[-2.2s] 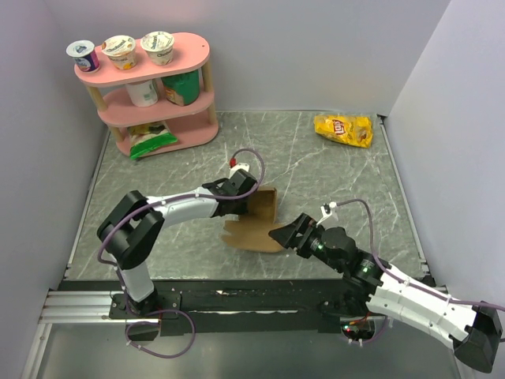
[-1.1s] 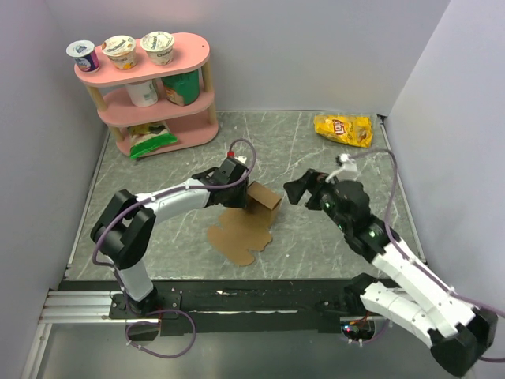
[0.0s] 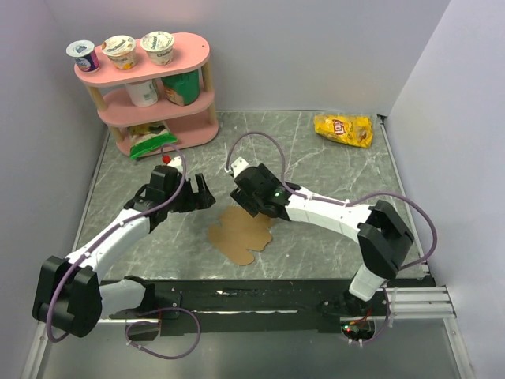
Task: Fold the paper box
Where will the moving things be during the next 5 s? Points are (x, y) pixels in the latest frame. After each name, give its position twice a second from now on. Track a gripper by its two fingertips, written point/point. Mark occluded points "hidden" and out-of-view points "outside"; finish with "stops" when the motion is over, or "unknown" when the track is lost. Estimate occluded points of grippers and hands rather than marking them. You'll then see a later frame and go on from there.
brown cardboard box: (248, 221) (252, 214) (258, 202) (262, 204) (262, 204) (255, 201) (242, 197) stops
robot's left gripper: (191, 203)/(214, 200) (190, 199)/(212, 196) (187, 176)/(209, 174) (210, 201)/(232, 205) (205, 203)/(228, 203) (182, 191)/(204, 186) (180, 190)/(200, 186) (194, 206)/(211, 208) (210, 212)/(226, 216) (217, 203)/(225, 205) (221, 199)/(226, 200)
robot's right gripper: (254, 202)/(272, 185) (263, 198)/(270, 191) (273, 212)/(283, 210) (264, 209)/(283, 217) (272, 206)/(293, 214) (239, 220)/(259, 224) (266, 190)/(286, 188) (261, 180)/(272, 168) (252, 179)/(258, 165) (248, 177)/(251, 171) (254, 181)/(255, 180)

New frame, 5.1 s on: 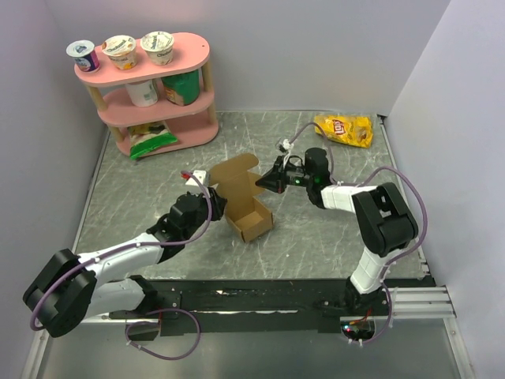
brown cardboard box: (242, 198) (243, 203) (244, 208) (245, 214) (246, 214) (247, 214) (250, 211) (249, 213) stops
robot's left gripper: (220, 198)/(226, 199) (211, 199)/(231, 202) (204, 202)/(221, 208) (211, 203)/(224, 210) (222, 205)/(227, 210) (227, 206)/(228, 206) (230, 206)/(231, 206) (230, 209)/(231, 209) (232, 209)/(232, 209) (232, 206)/(232, 206) (233, 212)/(233, 212)
robot's right gripper: (255, 182)/(255, 181) (260, 189)/(260, 189) (268, 194)/(268, 194) (269, 202)/(269, 202) (270, 205)/(270, 205) (269, 202)/(269, 202) (270, 199)/(270, 199) (267, 205)/(267, 205) (265, 207)/(265, 207) (266, 203)/(266, 203) (265, 209)/(265, 209)

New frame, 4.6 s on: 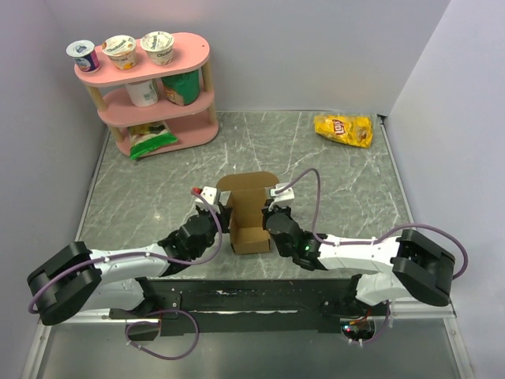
brown cardboard box: (250, 213) (250, 216) (252, 223) (260, 226) (267, 230) (269, 235) (269, 240) (268, 244) (268, 243) (268, 241) (268, 237)
robot's left gripper: (231, 207)/(232, 207) (233, 213)/(234, 213) (236, 217)/(236, 217) (242, 220)/(242, 220) (248, 224)/(248, 224) (249, 225)/(249, 225) (243, 218)/(252, 224) (212, 204)/(229, 215) (235, 216)/(242, 225) (247, 220)/(251, 229) (255, 221)/(259, 228)
robot's right gripper: (266, 204)/(266, 204) (266, 210)/(266, 210) (253, 218)/(275, 214) (266, 210)/(292, 198) (259, 209)/(272, 183) (258, 215)/(261, 201) (263, 211)/(263, 211) stops

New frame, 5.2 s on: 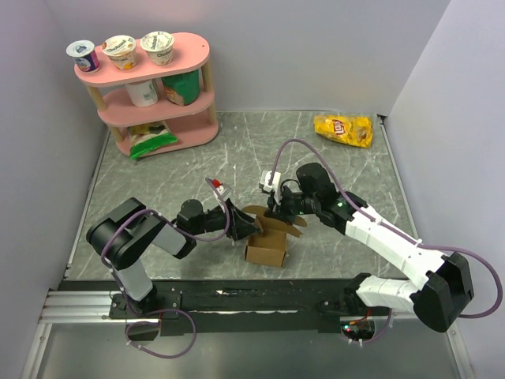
robot's left gripper: (255, 220)/(260, 229) (256, 211)/(262, 226) (259, 211)/(264, 229) (260, 210)/(265, 231) (262, 211)/(267, 234) (267, 215)/(270, 237) (273, 223)/(273, 230) (269, 220)/(270, 225) (266, 223)/(267, 225) (265, 221)/(265, 222) (264, 220)/(264, 221)
robot's right gripper: (264, 214)/(264, 214) (265, 212)/(265, 212) (266, 218)/(266, 218) (268, 216)/(268, 216) (269, 216)/(269, 216) (269, 218)/(269, 218) (268, 215)/(268, 215) (272, 216)/(281, 191) (281, 223)/(299, 206) (277, 221)/(294, 206) (279, 222)/(285, 217)

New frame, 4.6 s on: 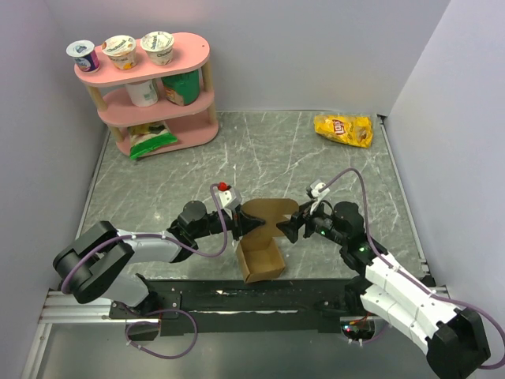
brown cardboard box: (264, 239) (262, 236) (260, 233) (260, 233) (254, 235) (250, 237) (251, 237) (257, 231) stops
robot's left gripper: (265, 221)/(265, 221) (263, 219)/(263, 219) (261, 215)/(262, 216) (261, 216)/(261, 217) (260, 222)/(261, 223) (255, 221)/(256, 222) (258, 230)/(258, 235) (241, 205)/(254, 221) (236, 203)/(248, 214) (251, 203)/(256, 207) (250, 213)/(250, 213)
robot's right gripper: (277, 223)/(294, 208) (281, 221)/(282, 220) (272, 220)/(273, 220) (262, 221)/(268, 220) (275, 212)/(296, 204) (283, 219)/(302, 202) (268, 221)/(270, 214) (277, 208)/(277, 208) (275, 208)/(275, 208) (271, 207)/(271, 207) (271, 212)/(293, 190)

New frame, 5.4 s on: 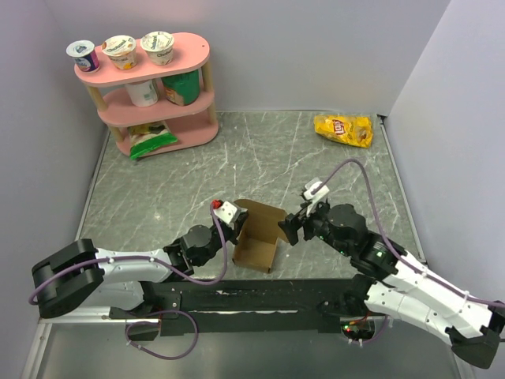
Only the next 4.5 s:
brown cardboard box: (258, 235) (258, 234) (259, 233) (263, 232) (268, 231) (270, 231) (270, 233) stops
robot's left gripper: (247, 213)/(247, 213) (247, 213)/(247, 213) (249, 208)/(249, 208) (253, 208)/(253, 208) (256, 210)/(256, 210) (257, 215)/(257, 215) (257, 220)/(257, 220) (258, 224)/(258, 224) stops
robot's right gripper: (279, 222)/(300, 205) (277, 228)/(285, 221) (281, 219)/(281, 219) (286, 208)/(286, 208) (287, 212)/(287, 212) (289, 214)/(289, 214) (289, 214)/(289, 214) (289, 215)/(289, 215) stops

